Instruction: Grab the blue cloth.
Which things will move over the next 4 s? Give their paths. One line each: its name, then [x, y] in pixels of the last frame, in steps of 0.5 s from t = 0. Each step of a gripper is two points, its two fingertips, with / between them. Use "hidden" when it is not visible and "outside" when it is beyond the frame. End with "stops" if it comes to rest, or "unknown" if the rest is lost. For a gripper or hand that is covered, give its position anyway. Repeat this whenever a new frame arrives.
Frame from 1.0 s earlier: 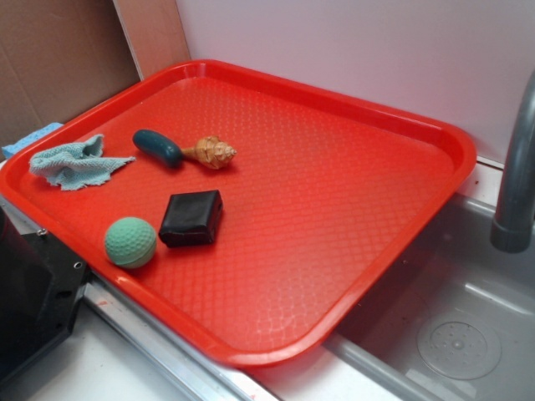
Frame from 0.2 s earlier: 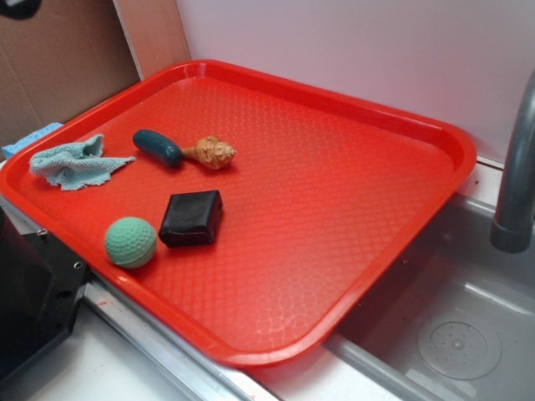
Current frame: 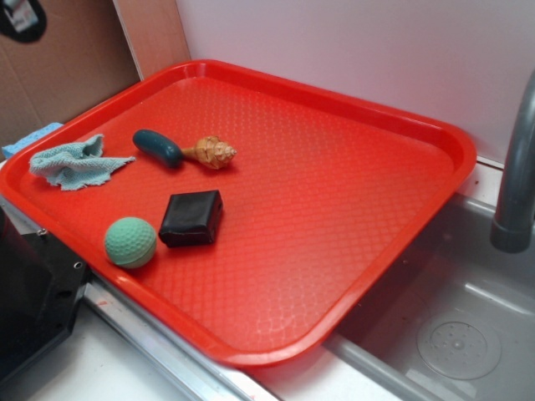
light blue cloth: [76, 165] [76, 165] [76, 165] [76, 165] [75, 167] [70, 161] [64, 146] [80, 77] [89, 31]
robot's right gripper: outside/[29, 30] [43, 81]/[65, 102] [73, 120]/[94, 145] [76, 147]/[96, 176] [79, 163]/[95, 187] [80, 169]/[89, 180] [82, 149]/[92, 155] [105, 83]/[118, 88] [131, 20]/[145, 22]

